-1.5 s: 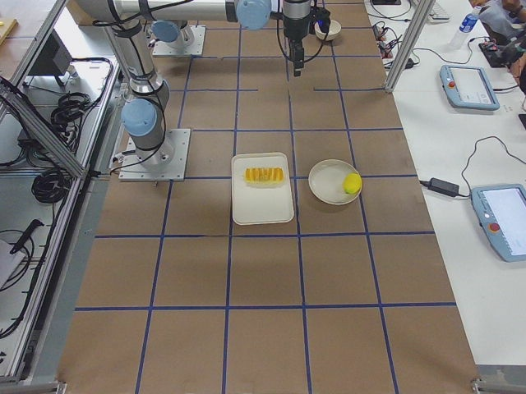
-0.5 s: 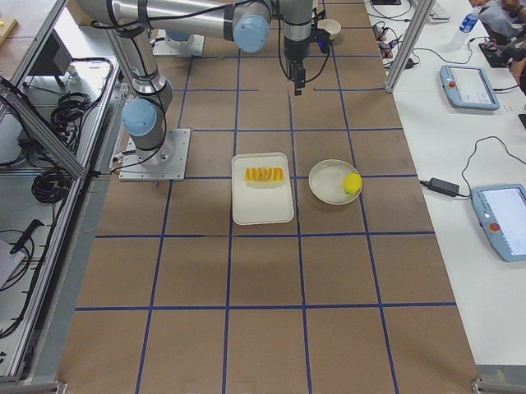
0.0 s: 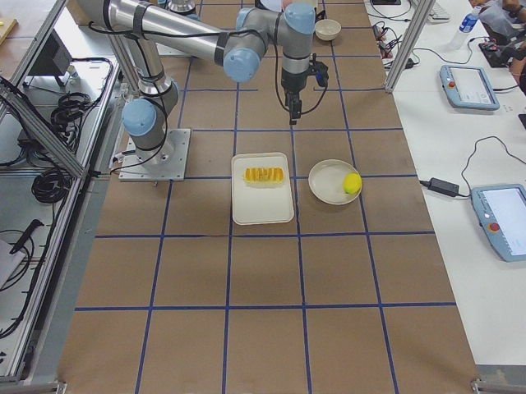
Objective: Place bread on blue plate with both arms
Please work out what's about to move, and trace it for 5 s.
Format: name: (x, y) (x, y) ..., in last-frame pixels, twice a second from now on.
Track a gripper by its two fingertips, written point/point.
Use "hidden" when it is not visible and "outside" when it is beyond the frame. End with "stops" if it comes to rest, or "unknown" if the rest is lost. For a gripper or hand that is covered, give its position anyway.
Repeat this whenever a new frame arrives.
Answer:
yellow striped bread: (264, 175) (264, 175) (264, 175) (264, 175) (264, 175) (264, 175) (264, 175) (266, 173) (270, 170) (274, 167) (271, 148)
robot's right gripper: (287, 115)/(291, 133) (279, 138)/(282, 155) (273, 152)/(274, 169) (272, 159)/(272, 176) (267, 161)/(268, 178) (264, 165)/(265, 182) (261, 167)/(263, 183) (262, 173)/(263, 180) (267, 175)/(268, 177) (274, 164)/(274, 167) (271, 146)/(271, 149)

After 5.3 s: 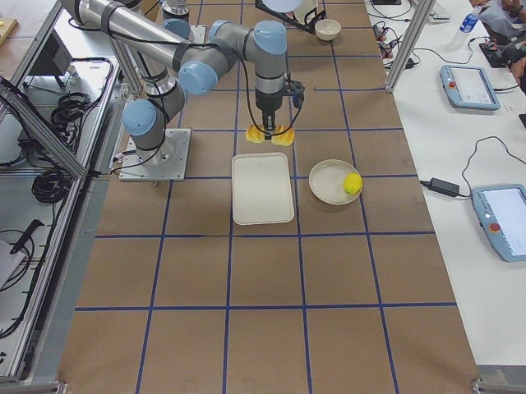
yellow striped bread: (270, 135) (272, 105) (283, 83) (286, 74) (288, 68) (289, 67) (291, 68) (292, 70) (294, 73) (295, 78) (297, 82)
blue plate: (282, 1) (286, 32) (288, 54) (290, 68) (294, 80) (295, 85) stops
robot's left gripper: outside (291, 22)/(291, 22) (292, 40)/(292, 41) (297, 56)/(297, 56) (300, 62)/(300, 64) (300, 37)/(300, 46) (292, 0)/(290, 10) outside outside stops
robot's right gripper: (267, 131)/(267, 134) (270, 106)/(270, 108) (282, 85)/(282, 87) (285, 74)/(285, 76) (286, 67)/(286, 69) (285, 67)/(285, 69) (286, 70)/(286, 72) (288, 72)/(289, 74) (297, 74)/(297, 76) (295, 80)/(296, 82) (294, 80)/(295, 85)

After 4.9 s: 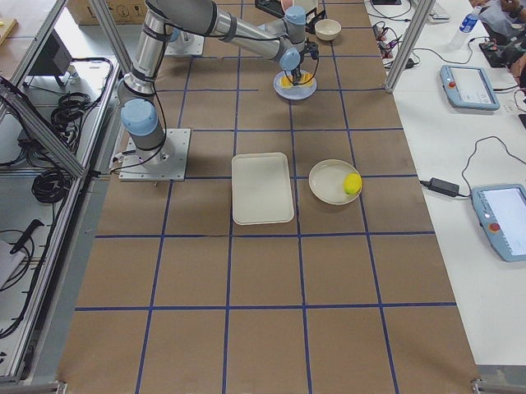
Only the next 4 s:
robot's right gripper: (294, 80)/(295, 85) (292, 74)/(296, 87) (300, 63)/(304, 76) (315, 52)/(320, 65) (319, 57)/(324, 71) (310, 57)/(315, 72) (289, 51)/(293, 67) (283, 54)/(287, 70) (283, 54)/(286, 70)

